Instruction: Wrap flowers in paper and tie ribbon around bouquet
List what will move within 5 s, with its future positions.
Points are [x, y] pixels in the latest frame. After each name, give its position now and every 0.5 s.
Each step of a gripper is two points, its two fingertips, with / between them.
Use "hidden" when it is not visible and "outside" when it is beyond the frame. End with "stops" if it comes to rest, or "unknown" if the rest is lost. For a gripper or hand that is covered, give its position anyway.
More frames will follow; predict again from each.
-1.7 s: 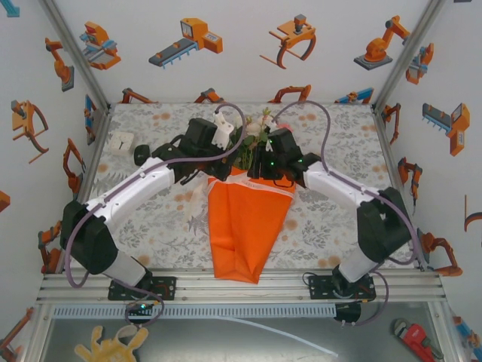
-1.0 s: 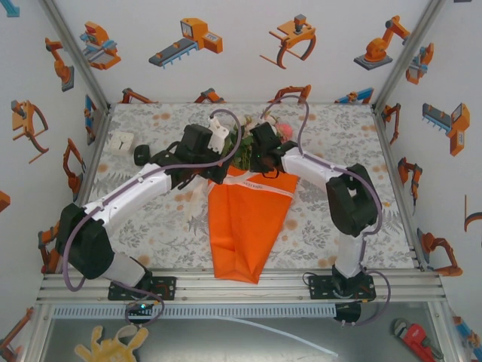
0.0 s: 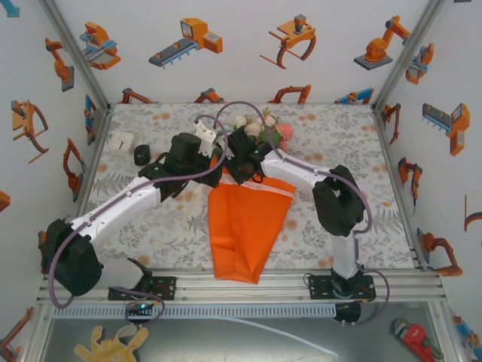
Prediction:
robot's left gripper: [201, 154]/[222, 163] [200, 153]/[222, 162] [204, 154]/[226, 165] [251, 163]/[258, 180] [253, 169]/[256, 179] [257, 177]/[257, 177] [251, 175]/[251, 175] [252, 169]/[252, 169] [253, 169]/[255, 174] [244, 167]/[250, 185] [248, 157]/[256, 183]
robot's right gripper: [231, 170]/[239, 164] [236, 171]/[239, 168] [241, 150]/[241, 150] [286, 162]/[287, 161] [286, 160]/[287, 160] [275, 170]/[281, 170] [259, 189]/[266, 180] [257, 184]/[258, 182] [258, 171]/[258, 171] stops

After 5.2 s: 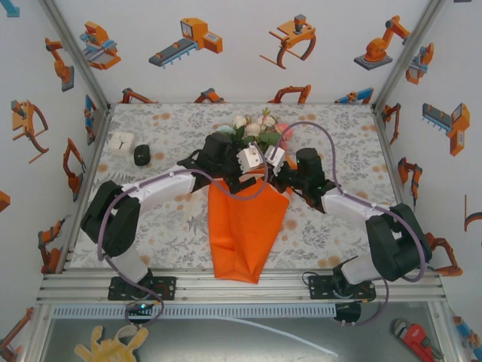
cream printed ribbon: [241, 179] [241, 177] [241, 174] [241, 173] [240, 172] [238, 172] [236, 172] [236, 174] [238, 177] [239, 182] [241, 189]
robot's left gripper: [249, 157]/[257, 181] [253, 163]/[256, 173] [251, 169]/[251, 169] [251, 165]/[251, 165] [251, 164]/[251, 164] [251, 165]/[251, 165] [250, 164]/[250, 164] [249, 163]/[249, 163] [248, 160]/[250, 163] [237, 162]/[245, 172] [230, 164]/[241, 177]
robot's right gripper: [259, 171]/[259, 171] [255, 169]/[255, 169] [257, 162]/[257, 162] [257, 164]/[263, 158] [244, 195]/[247, 191] [253, 177]/[257, 168] [249, 172]/[254, 161] [246, 167]/[248, 161] [246, 170]/[246, 170] [243, 165]/[243, 165] [244, 174]/[244, 174]

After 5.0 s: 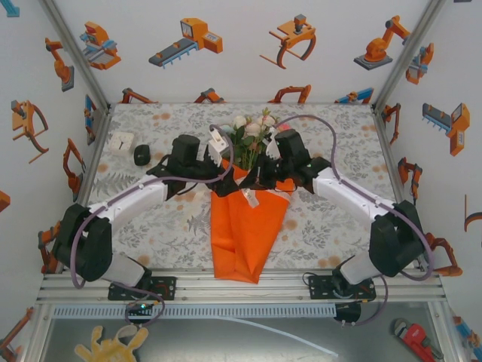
cream printed ribbon: [241, 189] [243, 191] [244, 192] [245, 193] [246, 198] [245, 197] [244, 197] [241, 196] [237, 195] [229, 193] [230, 196]
robot's left gripper: [230, 164]/[241, 178] [210, 162]/[228, 171] [193, 184]/[207, 189] [206, 180]/[214, 184] [201, 181]/[201, 181] [185, 178]/[185, 178] [204, 167]/[214, 176] [213, 176]/[218, 185] [191, 165]/[191, 165] [146, 182]/[146, 182] [160, 179]/[160, 179]
robot's right gripper: [244, 174]/[244, 174] [269, 183]/[269, 183] [269, 189]/[269, 189] [268, 190]/[268, 190] [269, 190]/[280, 190] [269, 209]/[279, 206] [272, 210]/[272, 210] [270, 208]/[270, 208] [289, 201]/[289, 201] [336, 199]/[336, 199] [289, 194]/[299, 198]

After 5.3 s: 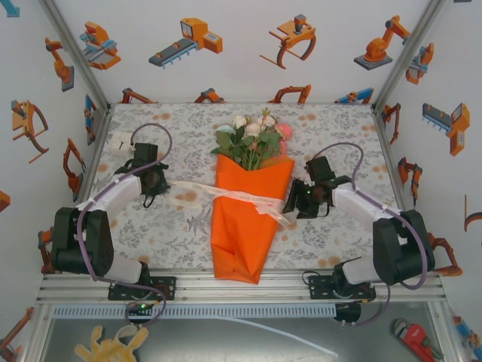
bouquet in orange paper: [247, 195] [247, 195] [254, 194] [259, 195] stops
cream printed ribbon: [230, 196] [230, 196] [242, 199] [243, 198] [237, 198] [235, 198] [235, 198] [235, 197] [235, 196] [241, 201] [248, 206]
robot's left gripper: [160, 180]/[160, 180] [159, 180]/[159, 180] [150, 181]/[150, 181] [166, 185]/[168, 184] [172, 180]/[180, 179] [205, 176]/[213, 182] [216, 187]/[224, 199] [229, 181]/[235, 195] [235, 190]/[236, 193] [201, 180]/[201, 180] [165, 202]/[165, 202]
robot's right gripper: [288, 201]/[300, 206] [290, 210]/[294, 212] [338, 191]/[338, 191] [331, 205]/[337, 210] [308, 177]/[322, 176] [294, 210]/[301, 200] [297, 198]/[297, 198] [295, 193]/[295, 193] [296, 191]/[296, 191] [331, 183]/[331, 183] [362, 198]/[362, 198]

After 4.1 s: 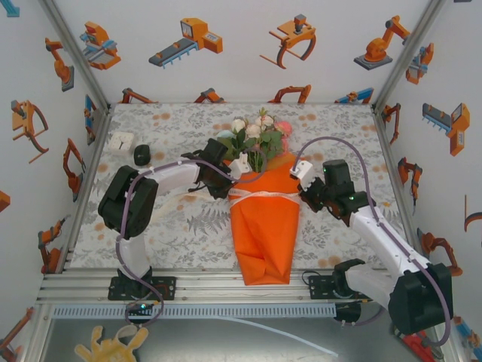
bouquet in orange paper: [261, 195] [261, 196] [261, 197] [261, 198] [261, 201] [261, 201] [261, 201] [255, 180] [244, 168] [229, 170] [227, 171]
cream printed ribbon: [235, 196] [242, 202] [249, 207] [254, 212] [252, 213] [255, 213] [255, 213] [242, 194] [229, 182] [219, 184] [218, 186]
robot's left gripper: [235, 191]/[235, 191] [191, 186]/[191, 186] [158, 203]/[158, 203] [149, 222]/[149, 222] [147, 185]/[156, 175] [220, 193]/[228, 205] [245, 203]/[249, 213] [227, 179]/[227, 179] [215, 178]/[215, 178] [197, 179]/[197, 179] [172, 168]/[187, 166]
robot's right gripper: [297, 191]/[297, 191] [344, 187]/[344, 187] [368, 201]/[368, 201] [370, 214]/[370, 214] [349, 169]/[359, 178] [284, 206]/[291, 195] [280, 212]/[281, 207] [277, 186]/[277, 186] [291, 169]/[291, 169] [321, 173]/[323, 173] [282, 162]/[295, 161]

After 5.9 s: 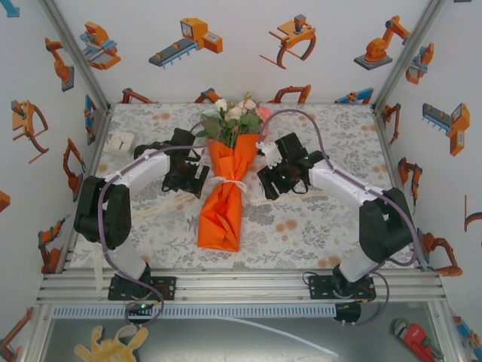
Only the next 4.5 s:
bouquet in orange paper: [227, 171] [227, 171] [222, 170] [222, 170] [222, 170] [222, 170] [219, 171] stops
robot's left gripper: [183, 179]/[202, 185] [197, 172]/[214, 176] [165, 169]/[183, 169] [157, 170]/[178, 172] [159, 177]/[175, 179] [174, 169]/[174, 169] [209, 136]/[209, 136] [215, 138]/[215, 138] [210, 135]/[217, 136] [190, 147]/[202, 157]
robot's right gripper: [263, 186]/[274, 178] [263, 186]/[275, 178] [264, 186]/[276, 178] [266, 187]/[278, 179] [267, 187]/[279, 178] [266, 178]/[280, 168] [236, 158]/[248, 146] [214, 157]/[222, 145] [208, 147]/[208, 147] [209, 135]/[209, 135]

